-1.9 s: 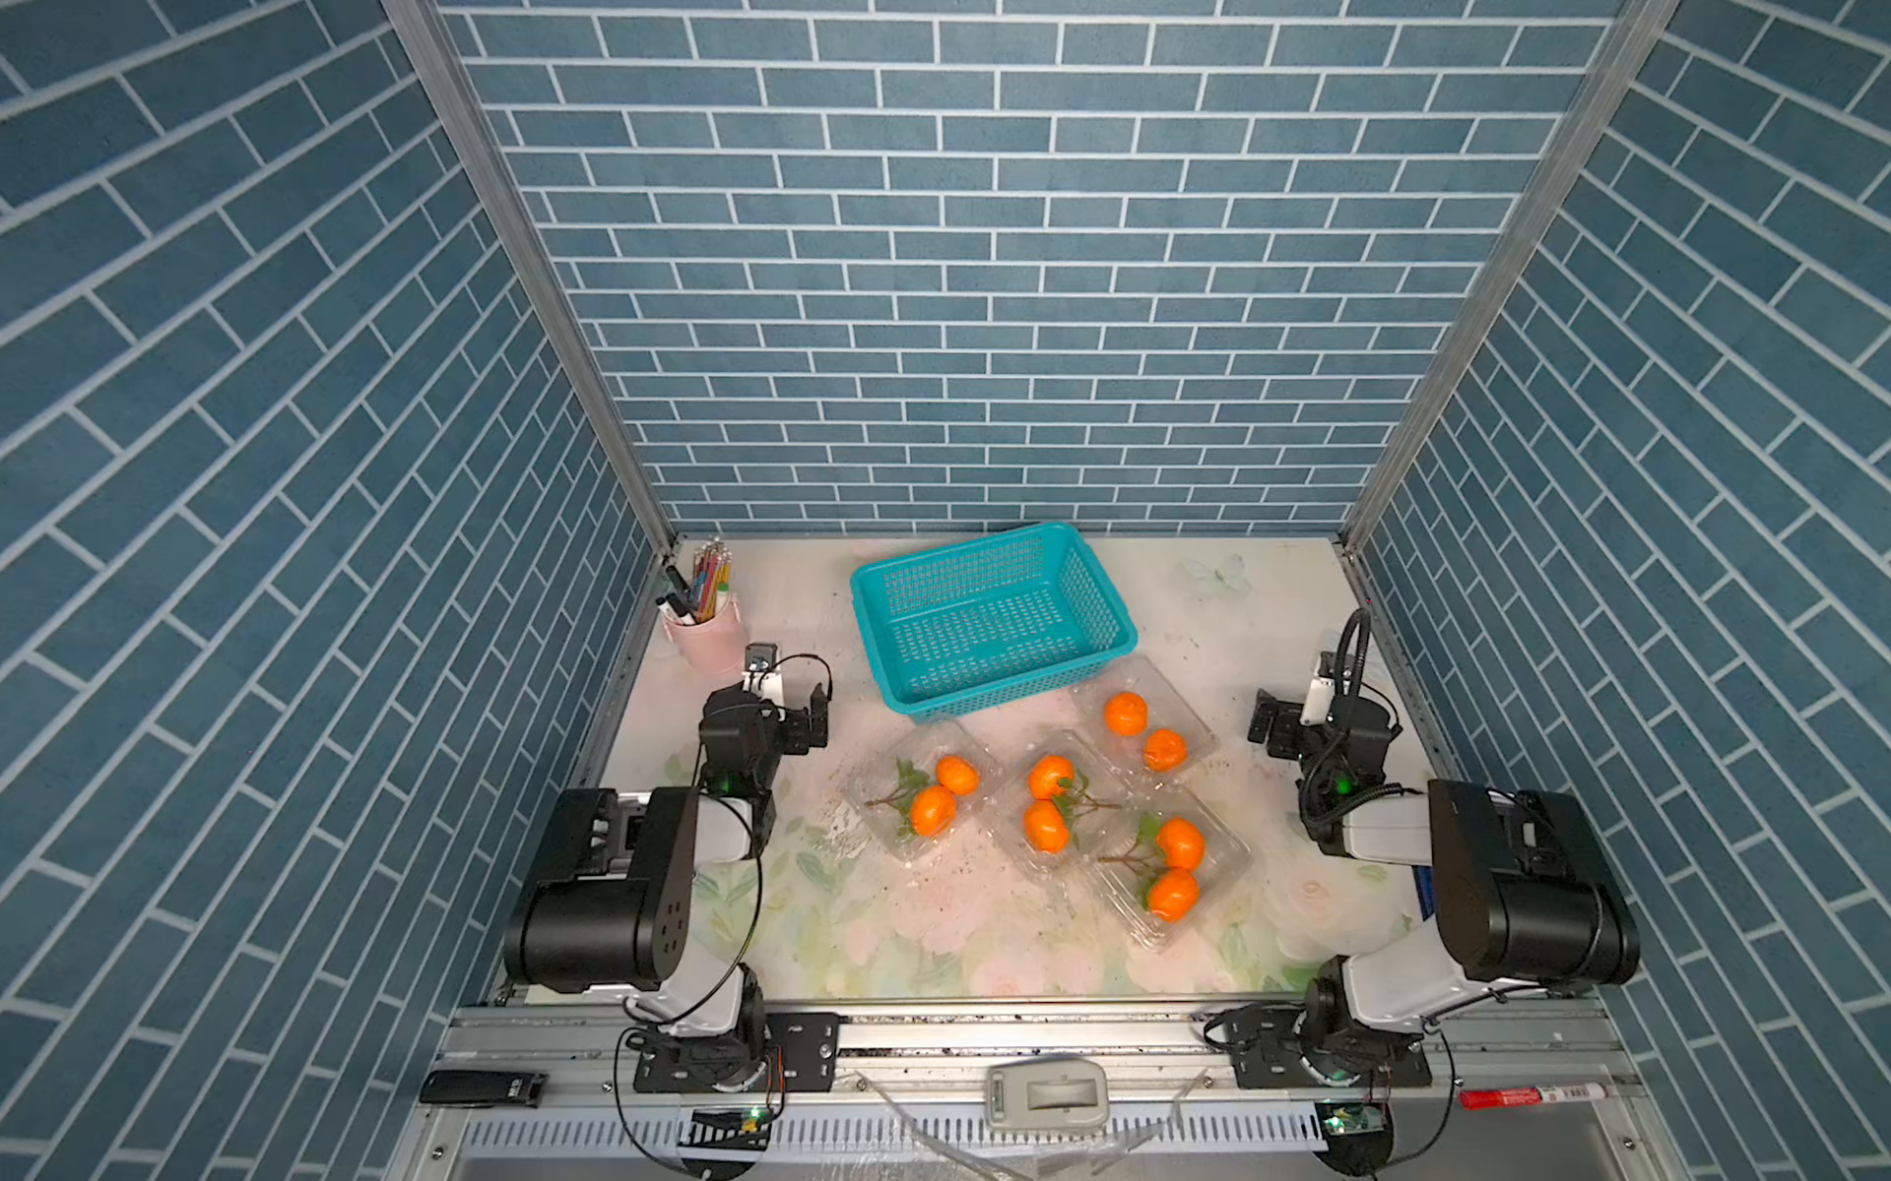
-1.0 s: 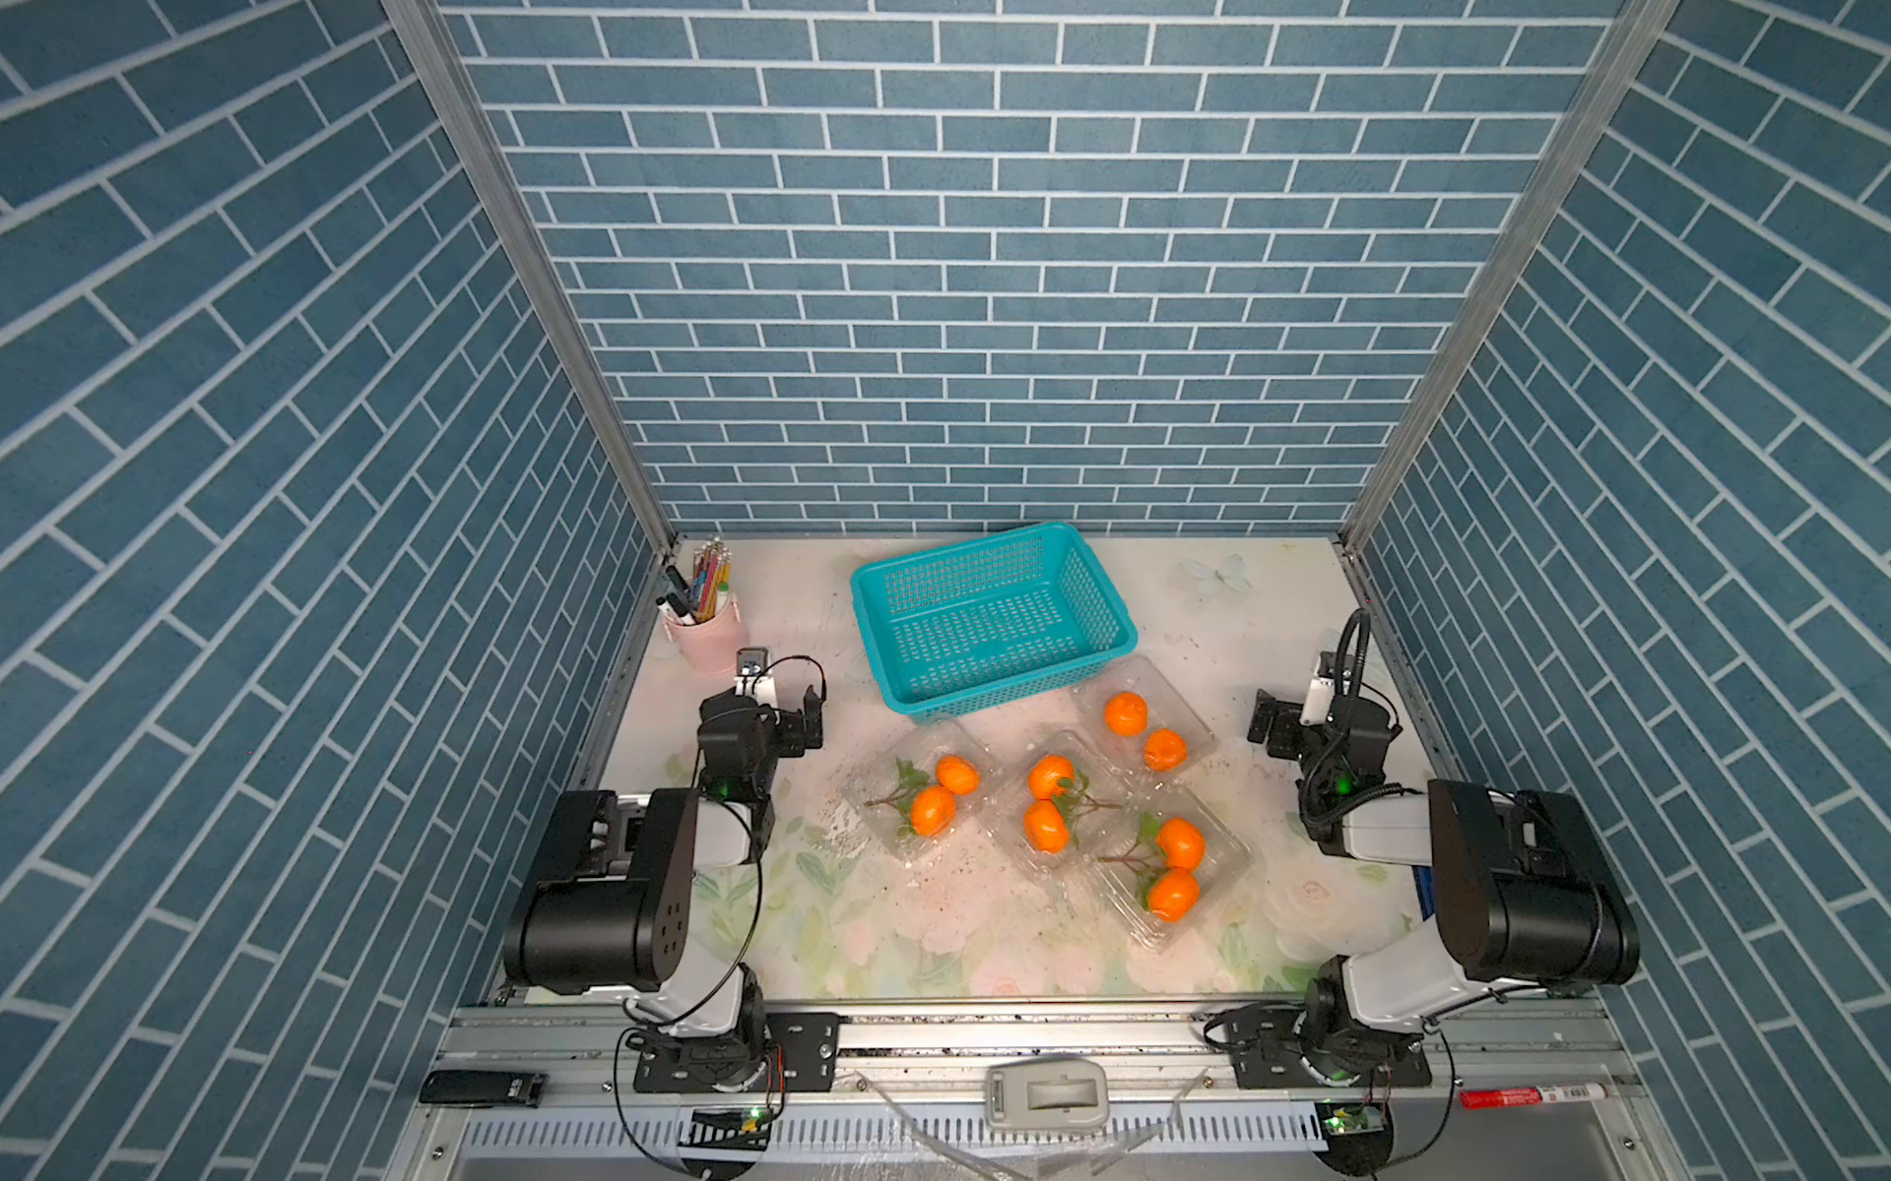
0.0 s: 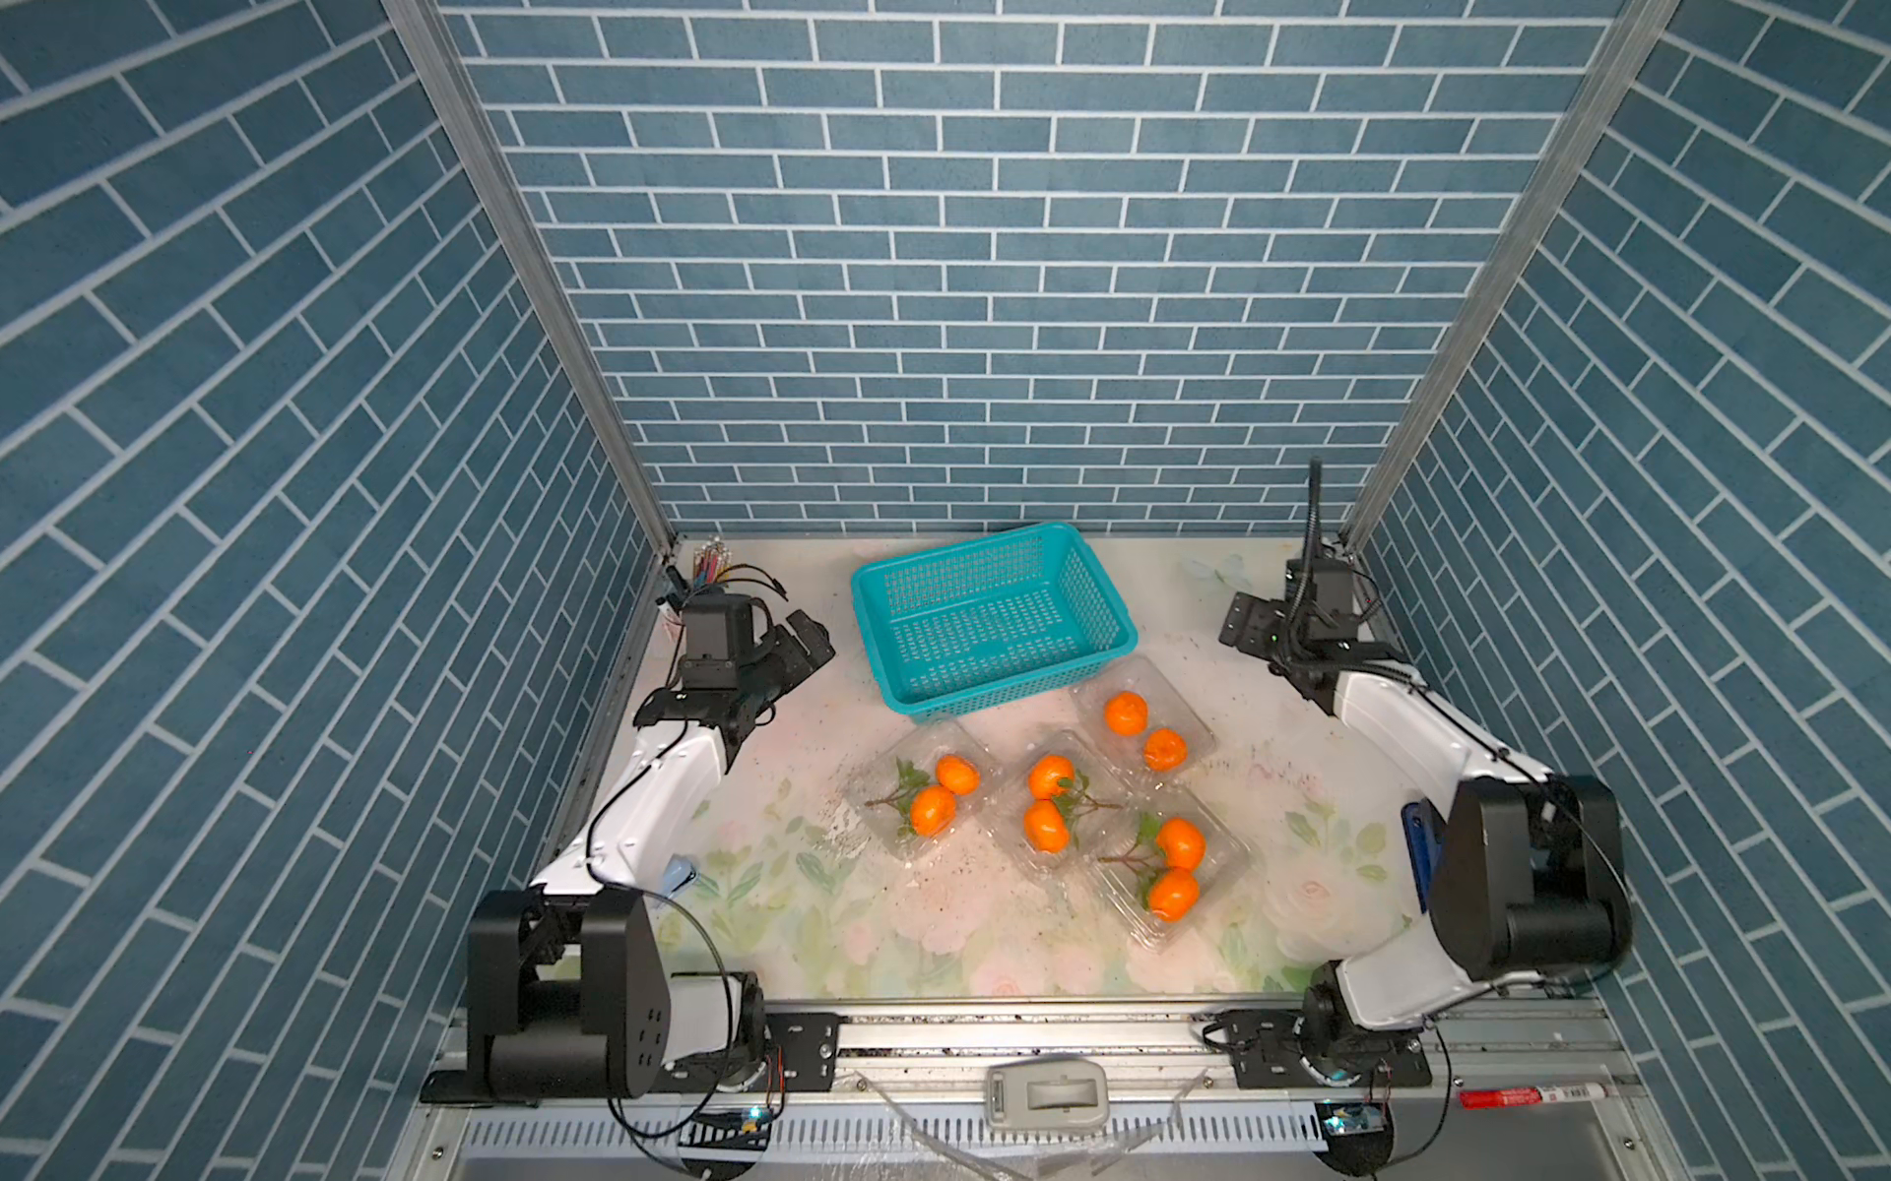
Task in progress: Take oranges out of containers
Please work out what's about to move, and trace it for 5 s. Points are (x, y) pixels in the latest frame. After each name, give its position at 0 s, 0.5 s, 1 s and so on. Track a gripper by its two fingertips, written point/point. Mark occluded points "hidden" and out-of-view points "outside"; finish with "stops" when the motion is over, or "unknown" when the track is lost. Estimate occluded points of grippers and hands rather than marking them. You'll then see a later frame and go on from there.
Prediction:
teal plastic basket: (993, 617) (993, 617) (1014, 612) (1067, 601) (1119, 589) (1137, 585) (1132, 585) (1129, 585) (1144, 577) (1203, 574) (1270, 578)
robot's left gripper: (771, 675)/(826, 631) (807, 683)/(856, 638) (841, 657)/(888, 614) (908, 604)/(956, 569) (1011, 595)/(1064, 571) (881, 574)/(956, 569) (879, 635)/(949, 625) (889, 639)/(957, 627) (891, 646)/(959, 633) (911, 658)/(976, 645) (953, 646)/(1018, 636)
robot's right gripper: (1232, 614)/(1297, 635) (1159, 617)/(1203, 623) (1117, 586)/(1155, 590) (1124, 599)/(1134, 599) (1234, 601)/(1256, 603) (1107, 514)/(1161, 518) (1017, 572)/(1058, 573) (1007, 568)/(1053, 570) (996, 576)/(1029, 575) (1071, 600)/(1081, 598) (1161, 603)/(1171, 601)

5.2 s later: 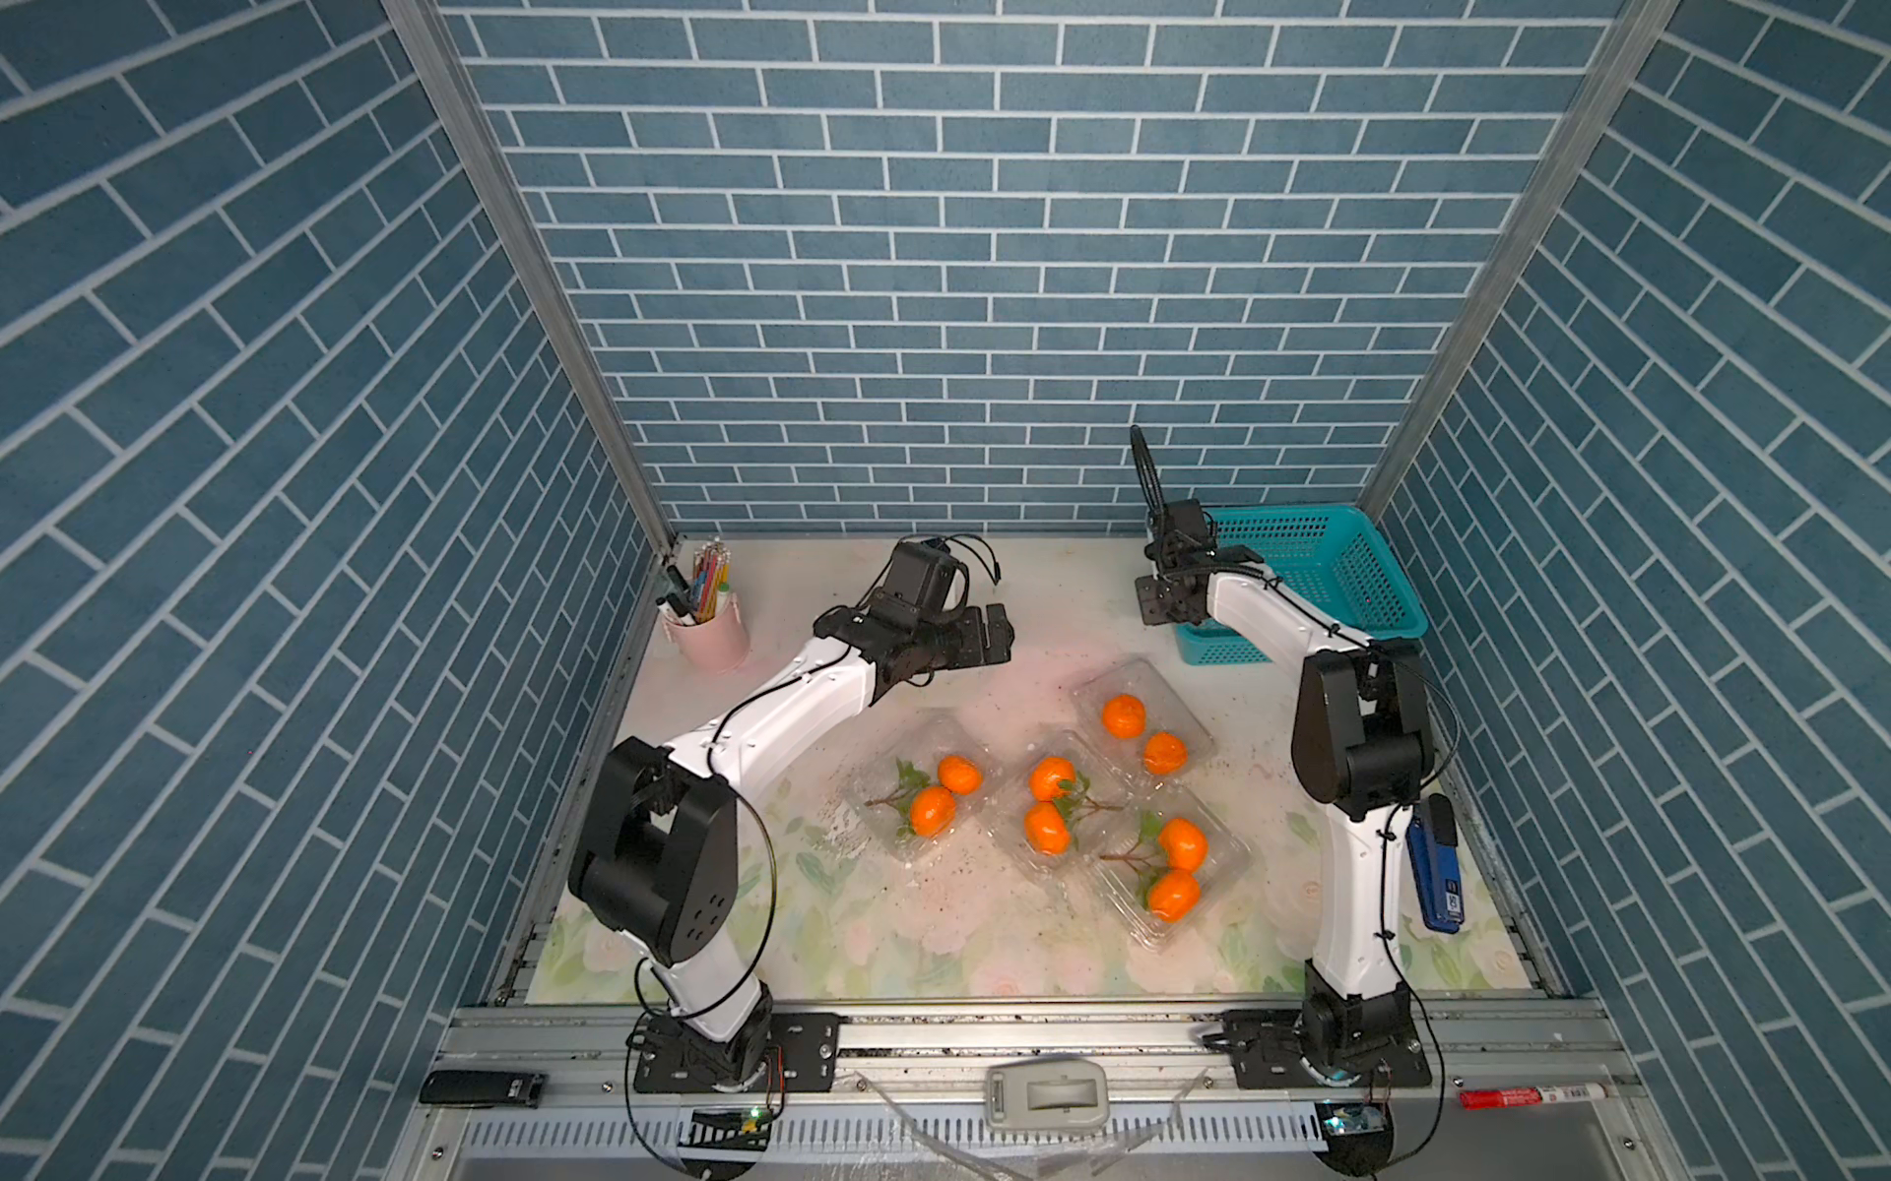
clear clamshell container: (922, 788) (922, 788) (925, 786) (931, 782) (946, 699) (957, 657) stops
orange: (957, 777) (957, 777) (959, 775) (963, 771) (978, 704) (984, 664) stops
orange with leafy stem: (931, 809) (931, 809) (932, 806) (934, 800) (936, 712) (942, 670) stops
robot's left gripper: (944, 644)/(1011, 634) (823, 709)/(899, 692) (826, 819)/(890, 779) (866, 793)/(915, 744) (877, 687)/(922, 639) (865, 648)/(911, 607) (889, 653)/(932, 612) (896, 652)/(937, 611) stops
robot's right gripper: (1159, 603)/(1170, 601) (1082, 582)/(1142, 571) (964, 707)/(1020, 688) (941, 735)/(982, 727) (968, 665)/(1000, 669) (1008, 633)/(1044, 646) (985, 627)/(1010, 640) stops

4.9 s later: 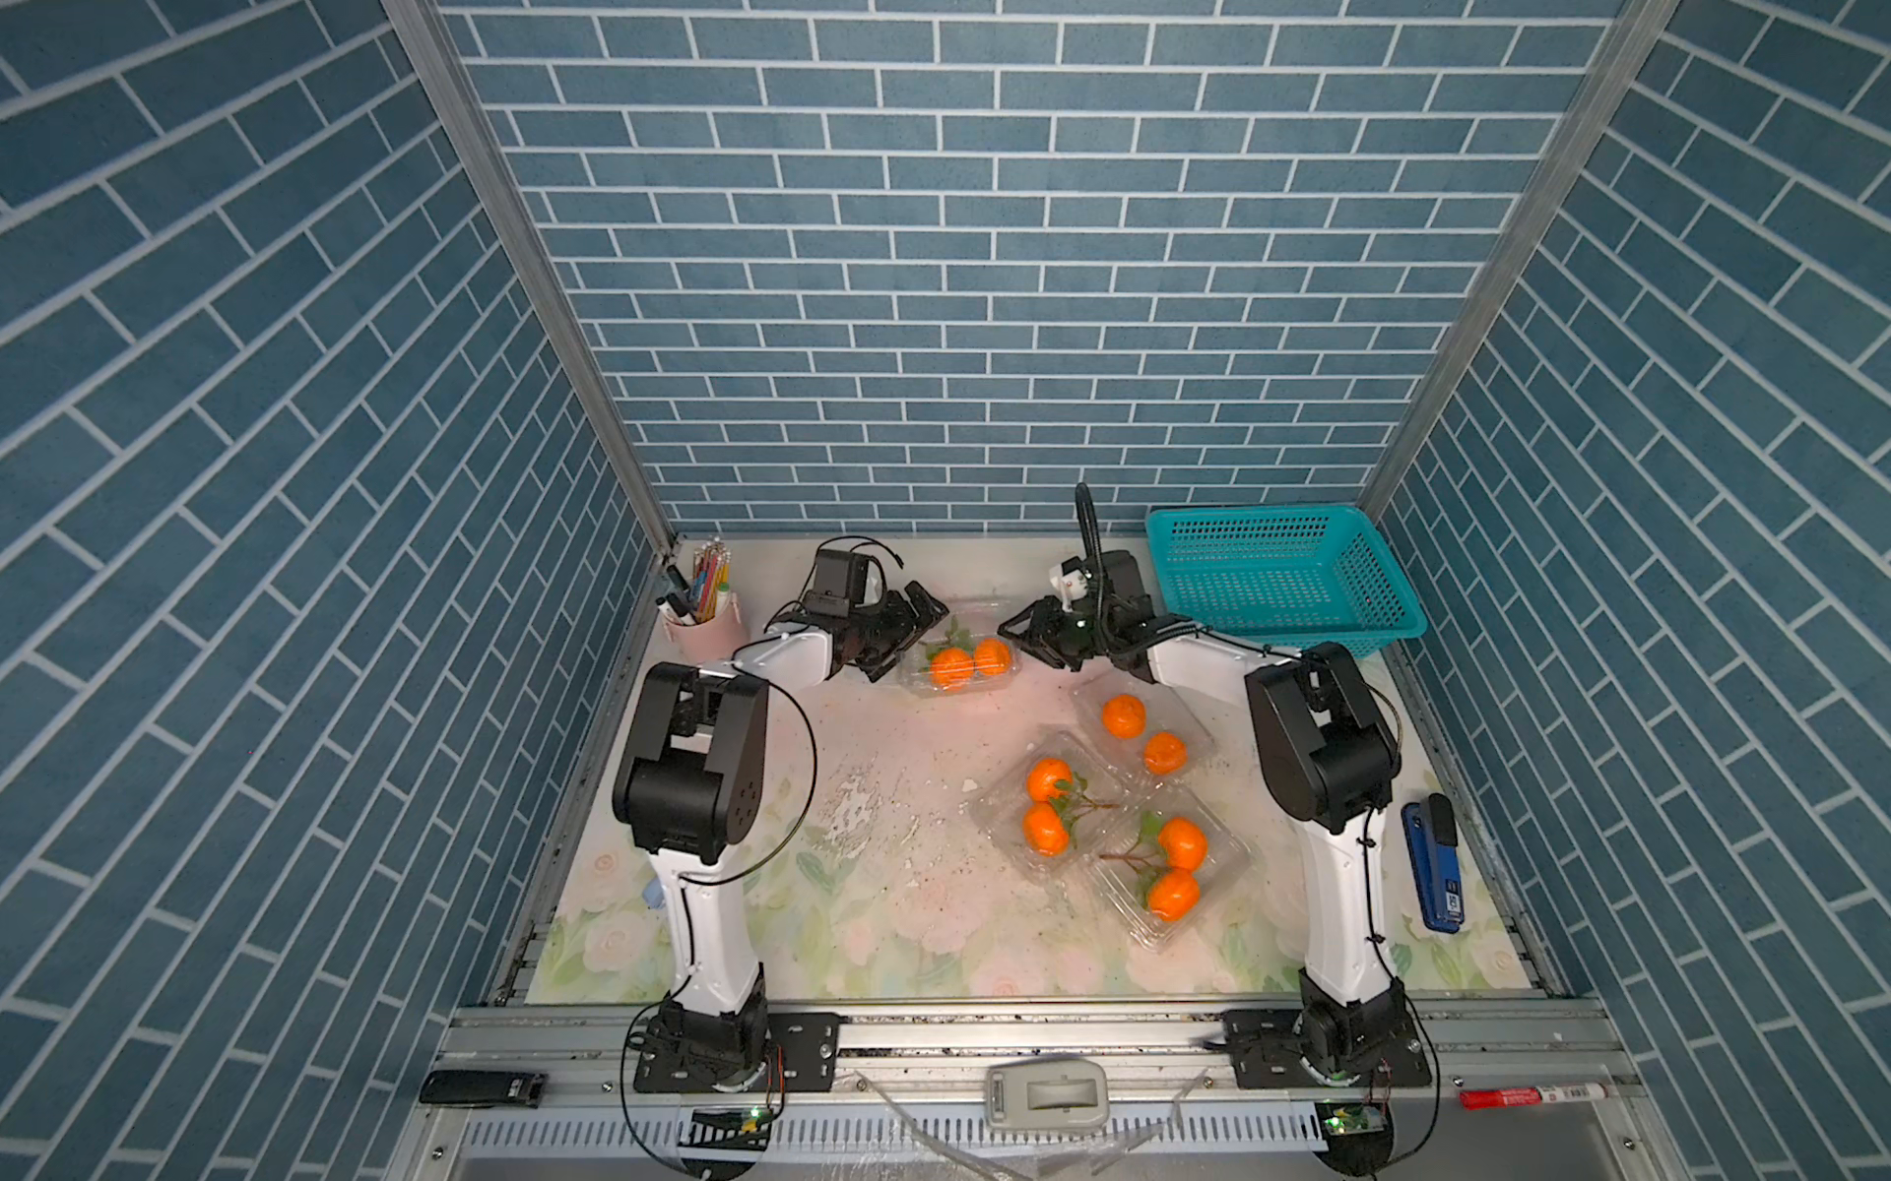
robot's left gripper: (906, 651)/(948, 610) (907, 650)/(948, 610) (909, 646)/(950, 606) (910, 647)/(951, 606) (912, 647)/(953, 606) (912, 646)/(954, 606) (914, 654)/(954, 613) (920, 634)/(959, 592) (910, 632)/(949, 589) (887, 669)/(920, 621) (930, 701)/(954, 654)

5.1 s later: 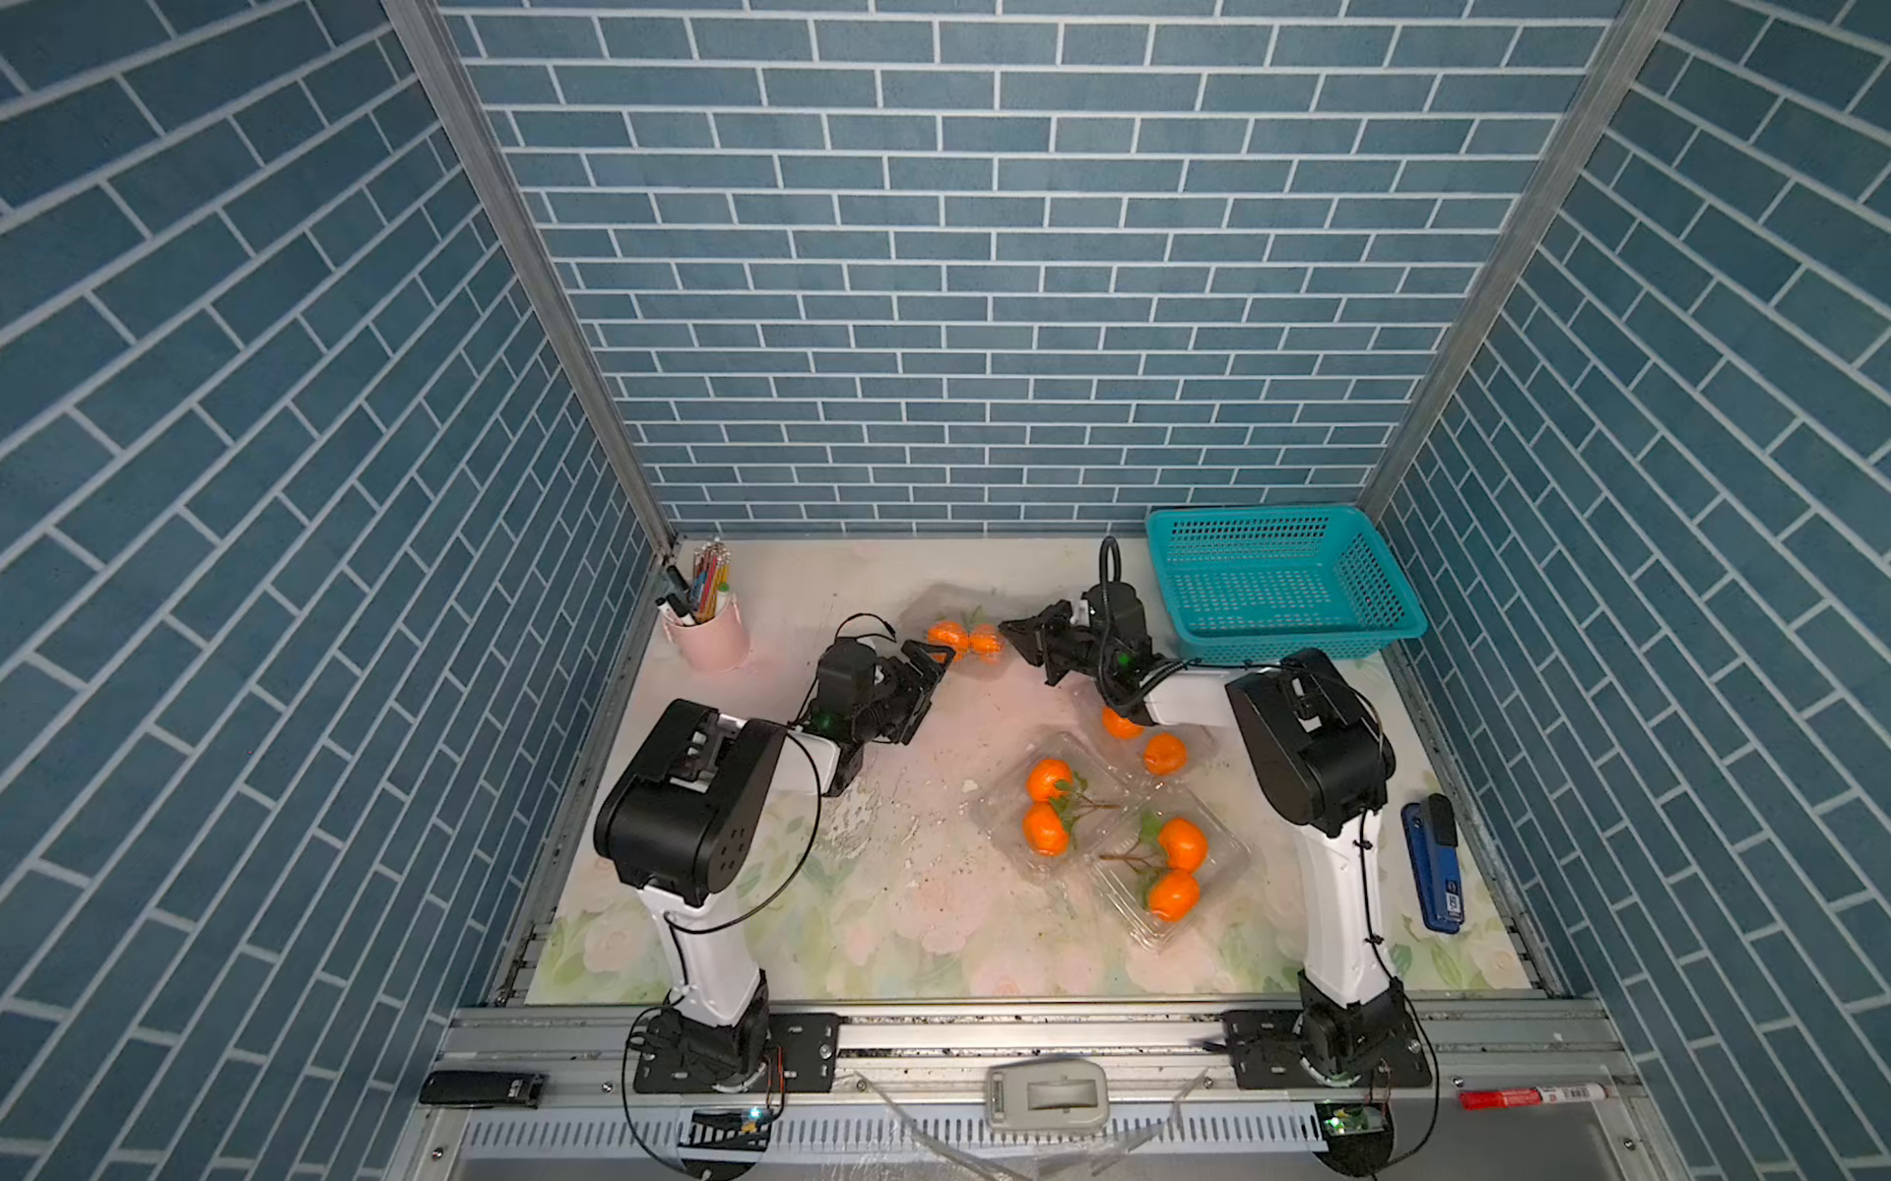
robot's right gripper: (1001, 625)/(1001, 626) (1001, 627)/(1002, 629) (999, 630)/(1000, 632) (998, 630)/(999, 632) (995, 633)/(995, 635) (992, 635)/(993, 637) (991, 633)/(991, 636) (985, 639)/(986, 643) (976, 636)/(977, 646) stops

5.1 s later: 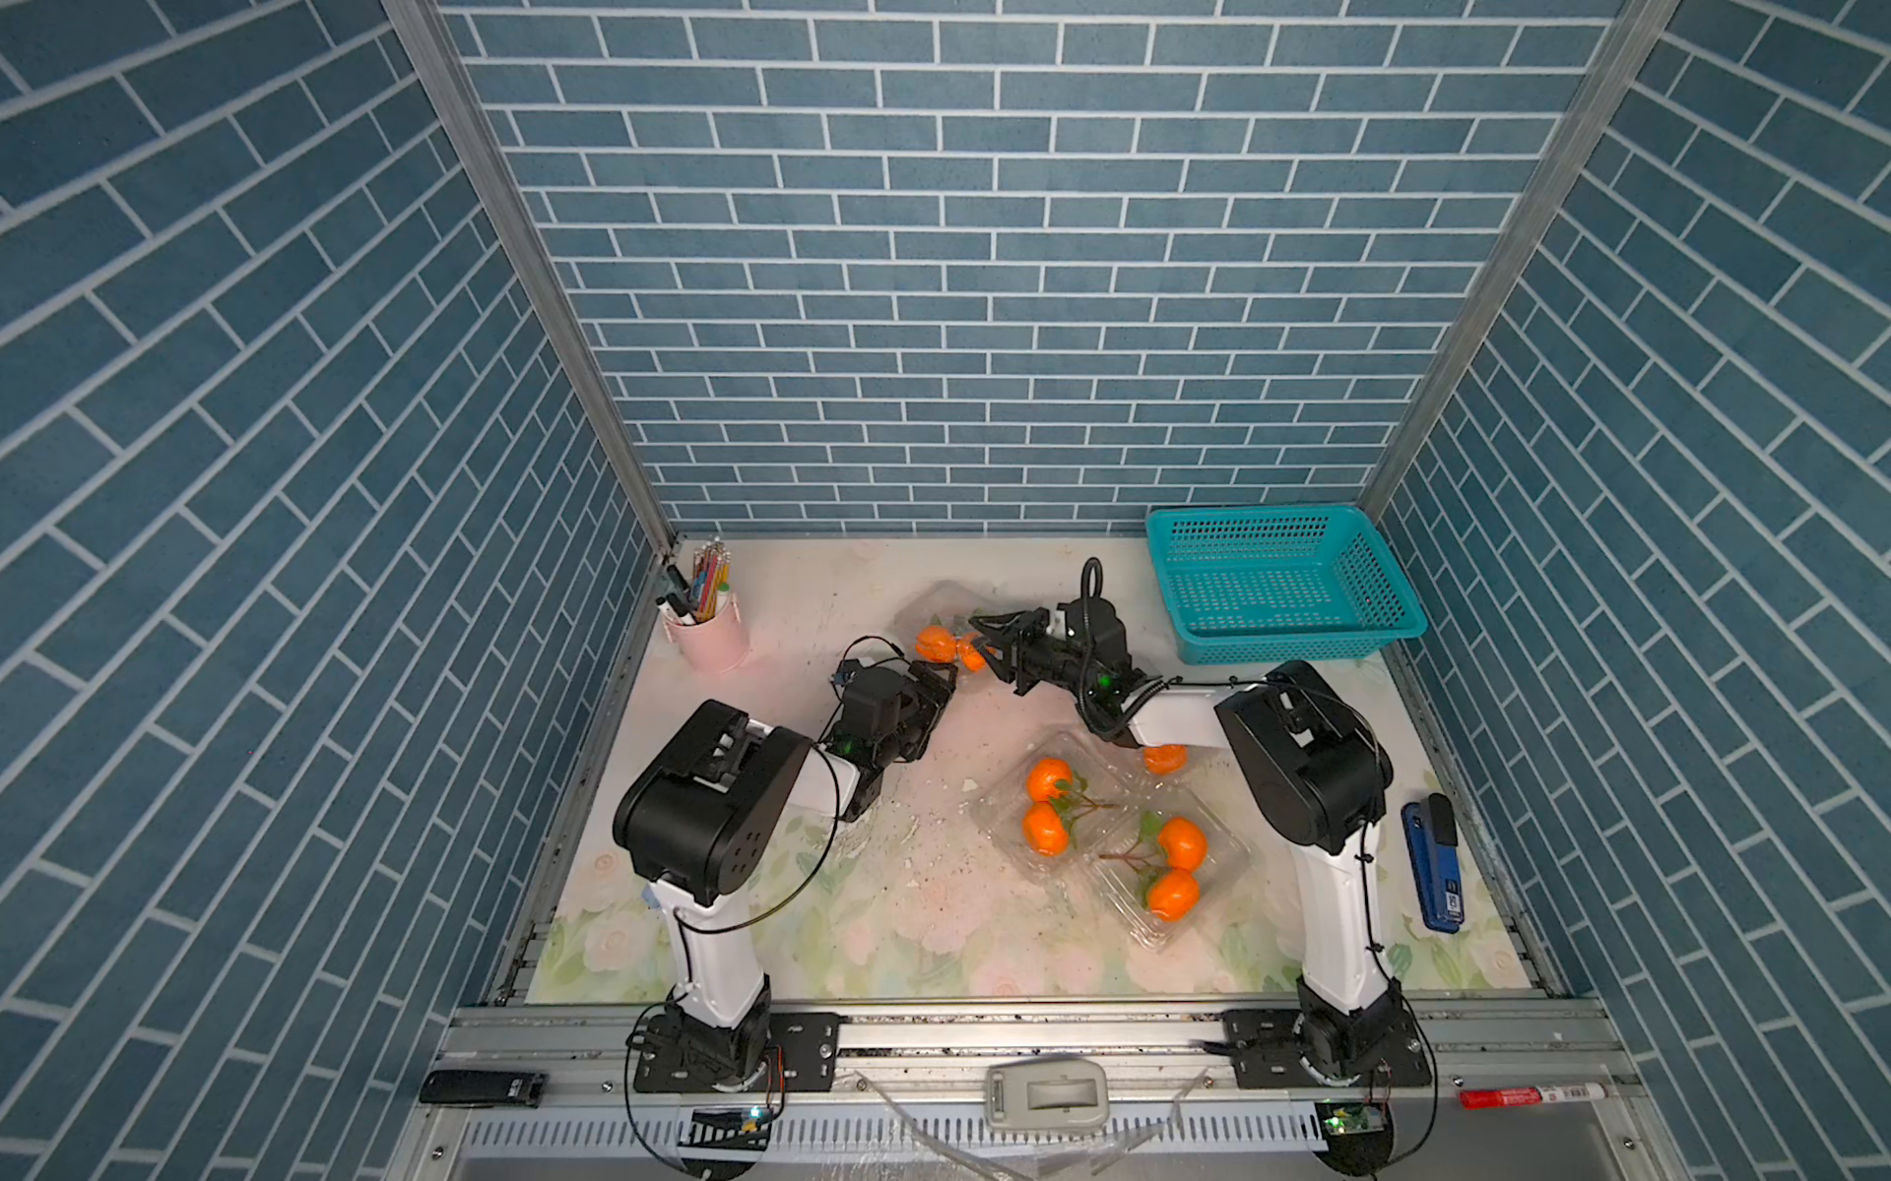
robot's left gripper: (932, 715)/(954, 671) (931, 713)/(959, 671) (931, 714)/(962, 672) (922, 719)/(956, 675) (863, 680)/(905, 633) (872, 658)/(914, 613) (883, 644)/(924, 600) (888, 640)/(927, 596) (878, 630)/(909, 581) (862, 627)/(888, 575) (836, 615)/(858, 562)
robot's right gripper: (970, 619)/(971, 638) (975, 610)/(975, 627) (972, 578)/(969, 595) (977, 580)/(975, 600) (994, 574)/(1008, 598) (987, 605)/(1022, 626) (967, 625)/(1005, 643) (963, 617)/(1002, 633) (951, 589)/(985, 610) (949, 539)/(974, 567) (938, 527)/(960, 556)

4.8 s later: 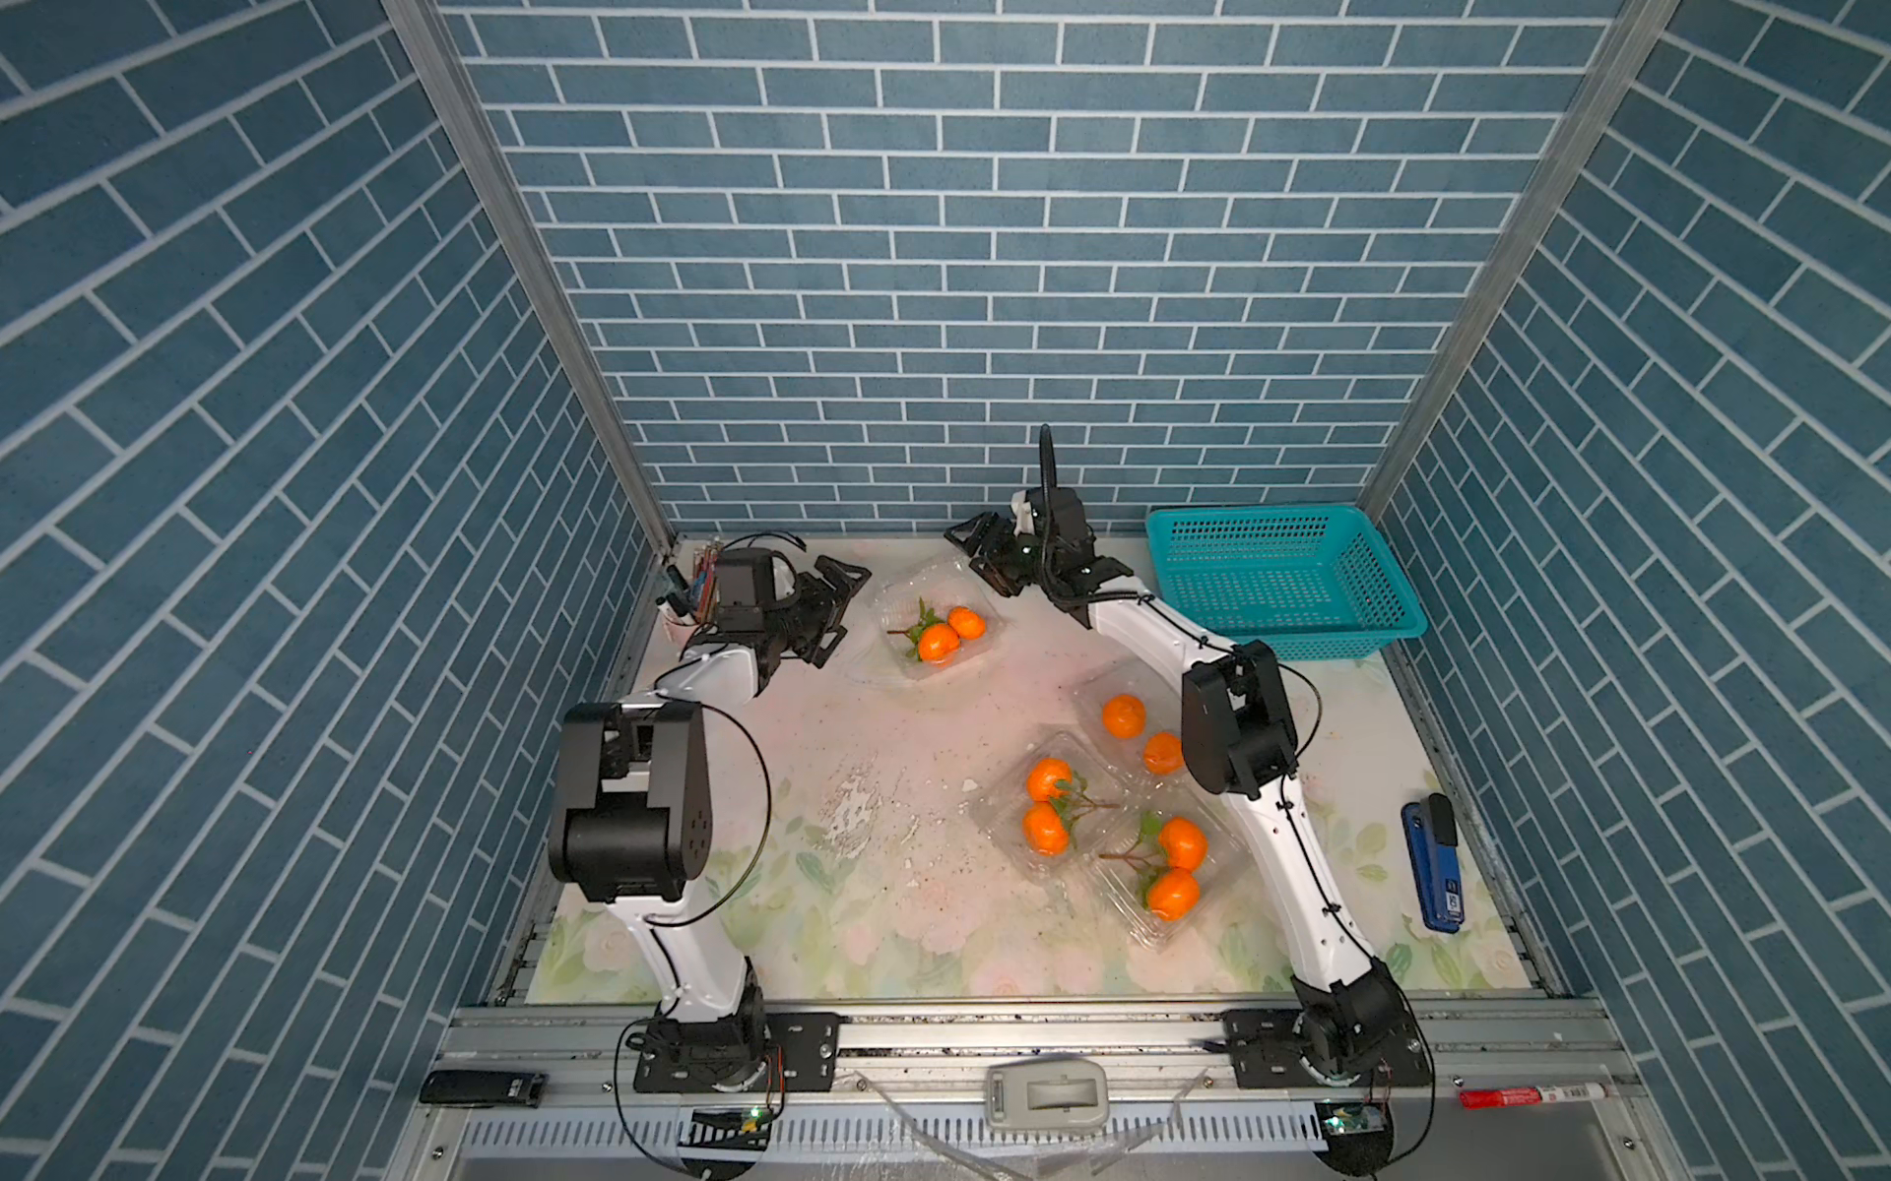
clear clamshell container: (934, 620) (934, 620) (934, 620) (934, 614) (934, 614) (944, 629) (954, 644) stops
orange: (966, 623) (966, 623) (966, 623) (966, 623) (966, 623) (971, 630) (975, 638) (1074, 603) (1173, 567) (1224, 565) (1211, 593)
orange with leafy stem: (934, 641) (934, 641) (934, 641) (934, 641) (934, 641) (947, 660) (960, 679) stops
robot's left gripper: (844, 625)/(867, 572) (835, 610)/(856, 556) (849, 620)/(871, 567) (872, 635)/(896, 583) (867, 635)/(897, 586) (886, 644)/(919, 597) (902, 646)/(936, 600) (891, 629)/(926, 583) (985, 574)/(1033, 542) (1073, 603)/(1127, 582) (1053, 622)/(1107, 600)
robot's right gripper: (944, 532)/(966, 560) (914, 505)/(936, 532) (910, 543)/(940, 563) (951, 599)/(983, 602) (951, 626)/(982, 623) (951, 633)/(988, 627) (962, 647)/(995, 640) (970, 634)/(1003, 627) (1088, 539)/(1123, 543) (1230, 540)/(1260, 557) (1190, 575)/(1221, 594)

